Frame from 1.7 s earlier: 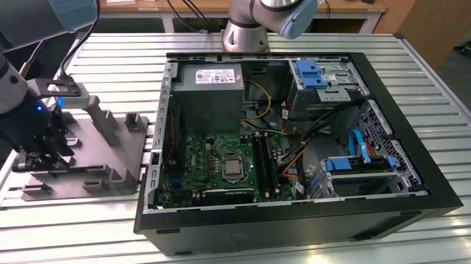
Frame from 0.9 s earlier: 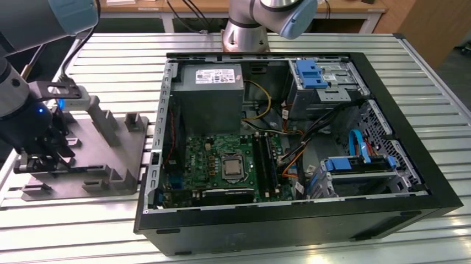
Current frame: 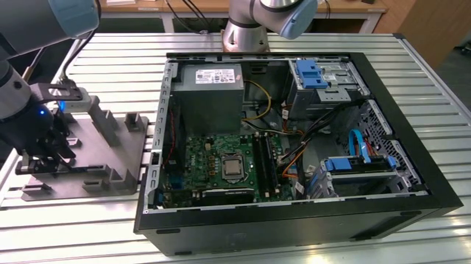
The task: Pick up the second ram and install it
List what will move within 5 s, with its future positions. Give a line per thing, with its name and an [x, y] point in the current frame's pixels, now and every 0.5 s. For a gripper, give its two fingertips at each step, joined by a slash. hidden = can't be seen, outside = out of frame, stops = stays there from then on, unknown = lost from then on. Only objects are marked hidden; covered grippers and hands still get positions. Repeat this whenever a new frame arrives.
gripper: [73, 162]/[70, 174] [74, 163]/[70, 175] [74, 163]/[71, 175] [75, 165]/[72, 177] [76, 167]/[73, 178] [77, 168]/[74, 179] [77, 168]/[74, 179] [77, 171]/[75, 176] stops

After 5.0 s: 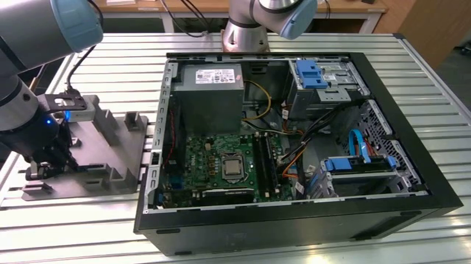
RAM stick: [68, 170] [67, 168] [66, 167] [65, 165] [63, 163] [62, 161] [61, 160] [59, 159] [58, 157] [56, 156] [55, 154]
gripper: [76, 173]/[76, 174] [76, 172]/[75, 174] [73, 170]/[73, 172] [72, 168]/[71, 170] [70, 166]/[70, 168] [69, 165]/[69, 167] [68, 164]/[68, 166] [67, 163]/[67, 164] [66, 161]/[65, 163] [65, 160]/[64, 161] [63, 158]/[63, 160]

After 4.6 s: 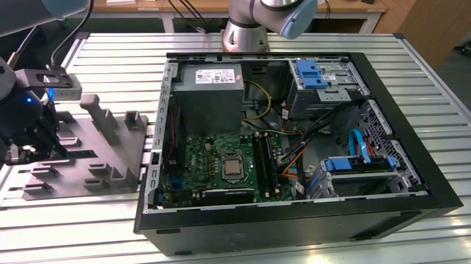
RAM stick: [56, 155] [55, 154] [53, 152] [52, 151] [50, 149] [49, 147] [47, 145] [45, 143] [44, 142] [42, 141] [40, 139]
gripper: [64, 159]/[64, 161] [63, 158]/[63, 160] [62, 157]/[61, 158] [60, 155]/[60, 157] [58, 153]/[58, 155] [56, 151]/[56, 153] [55, 150]/[54, 151] [53, 148]/[52, 150] [52, 146]/[51, 148] [50, 145]/[49, 147] [49, 143]/[48, 145]

